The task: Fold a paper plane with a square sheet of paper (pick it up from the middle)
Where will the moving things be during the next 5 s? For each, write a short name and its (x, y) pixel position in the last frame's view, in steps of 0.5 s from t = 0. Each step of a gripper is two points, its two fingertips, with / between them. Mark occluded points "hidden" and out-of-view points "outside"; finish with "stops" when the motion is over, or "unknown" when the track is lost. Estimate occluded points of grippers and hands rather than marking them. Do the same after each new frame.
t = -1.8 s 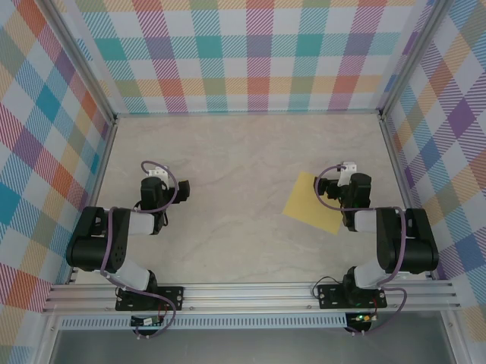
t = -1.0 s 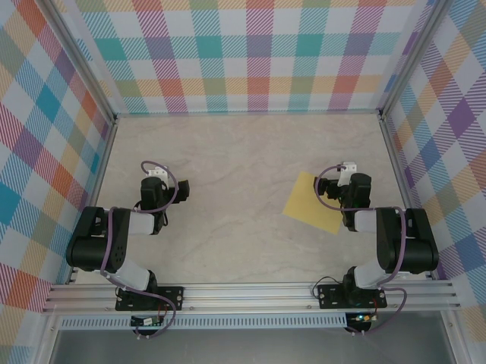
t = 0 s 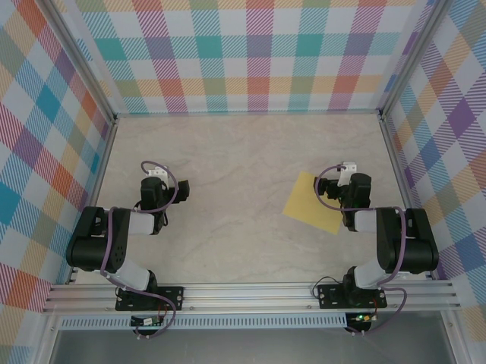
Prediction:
yellow sheet of paper: (318, 202) (318, 202) (318, 202) (318, 202) (318, 202) (318, 202) (305, 202) (282, 205) (273, 206) stops
robot's left gripper: (158, 183)/(182, 181) (152, 171)/(178, 169) (147, 178)/(170, 167) (149, 199)/(172, 185) (161, 207)/(183, 194) (167, 209)/(187, 196) (168, 209)/(188, 195) (177, 215)/(196, 201) (193, 216)/(212, 205) (198, 211)/(218, 200) (200, 208)/(220, 197)
robot's right gripper: (319, 177)/(343, 176) (324, 164)/(349, 165) (307, 175)/(326, 185) (284, 195)/(301, 204) (268, 197)/(286, 204) (290, 189)/(309, 195) (278, 198)/(295, 202) (244, 210)/(261, 210) (263, 194)/(281, 196) (266, 203)/(283, 207) (262, 199)/(288, 202)

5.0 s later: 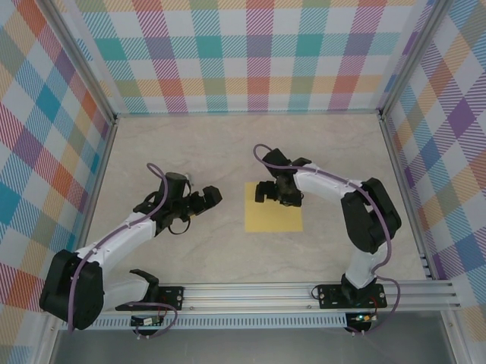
yellow sheet of paper: (273, 207) (273, 207) (273, 207) (273, 207) (273, 207) (273, 207) (273, 207) (271, 207) (260, 201) (247, 196) (252, 203)
robot's left gripper: (200, 208)/(219, 197) (212, 206)/(231, 196) (214, 209)/(234, 199) (214, 209)/(234, 199) (214, 209)/(234, 199) (214, 210)/(234, 200) (213, 209)/(233, 199) (212, 211)/(232, 201) (211, 211)/(231, 200) (214, 204)/(232, 193) (224, 215)/(240, 205)
robot's right gripper: (262, 200)/(288, 203) (262, 201)/(287, 202) (259, 204)/(285, 203) (259, 204)/(285, 204) (260, 204)/(284, 204) (259, 204)/(284, 203) (260, 204)/(283, 204) (266, 204)/(276, 204) (261, 193)/(268, 194) (250, 194)/(257, 197) (256, 200)/(268, 205)

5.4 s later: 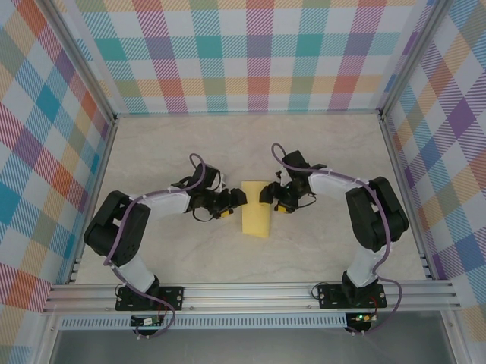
robot's left gripper: (233, 211)/(247, 204) (243, 212)/(253, 207) (246, 211)/(252, 208) (249, 209)/(250, 208) (249, 210)/(250, 210) (243, 210)/(248, 208) (234, 202)/(240, 199) stops
robot's right gripper: (261, 203)/(275, 209) (264, 205)/(277, 212) (265, 202)/(278, 210) (267, 204)/(280, 212) (265, 207)/(276, 215) (267, 208)/(278, 215) (266, 210)/(279, 215) (268, 210)/(280, 215) stops

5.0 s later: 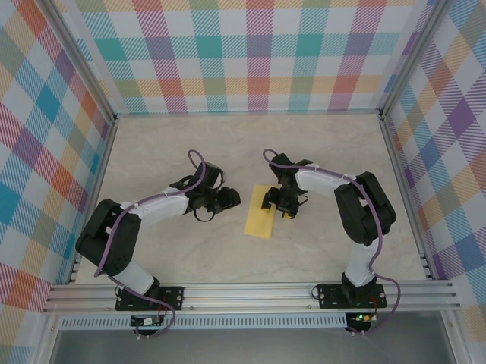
robot's left gripper: (232, 205)/(239, 202) (234, 206)/(240, 204) (241, 209)/(244, 208) (242, 209)/(244, 208) (250, 208)/(250, 208) stops
robot's right gripper: (268, 210)/(283, 216) (268, 211)/(283, 216) (268, 210)/(283, 216) (268, 211)/(284, 216) (268, 211)/(284, 216) (268, 211)/(284, 216) (268, 211)/(284, 216) (267, 210)/(283, 215) (268, 201)/(271, 202) (265, 204)/(265, 205) (270, 215)/(271, 215)

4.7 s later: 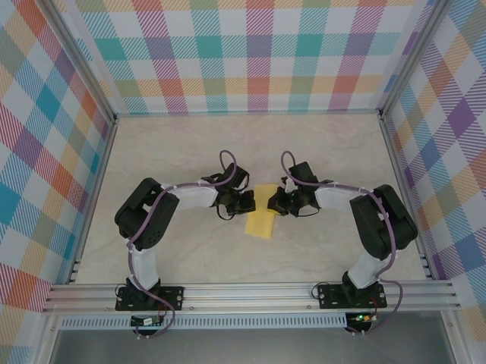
robot's right gripper: (268, 208)/(268, 209) (271, 215)/(271, 215) (268, 211)/(268, 211) (269, 221)/(270, 221) (268, 225)/(268, 226) (266, 225)/(267, 225) (266, 232)/(266, 233) (265, 230)/(266, 231) (267, 237)/(268, 237) (269, 204)/(271, 205) (270, 210)/(271, 210)

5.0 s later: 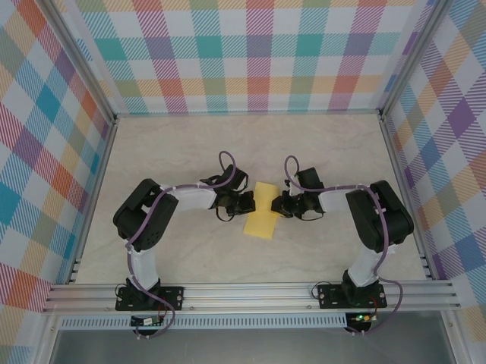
robot's left gripper: (253, 210)/(253, 210) (253, 210)/(253, 210) (253, 210)/(253, 210) (253, 210)/(253, 210) (253, 210)/(253, 210) (253, 211)/(253, 211) (253, 211)/(253, 211) (253, 210)/(253, 210) (253, 211)/(253, 211) (245, 215)/(250, 213) (244, 214)/(250, 211)
robot's right gripper: (270, 210)/(271, 210) (270, 201)/(271, 202) (271, 203)/(273, 204) (270, 192)/(271, 193) (272, 197)/(273, 198) (276, 193)/(277, 194) (276, 186)/(278, 187) (276, 189)/(277, 190) (278, 177)/(282, 180) (272, 217)/(277, 220) (269, 217)/(274, 220)

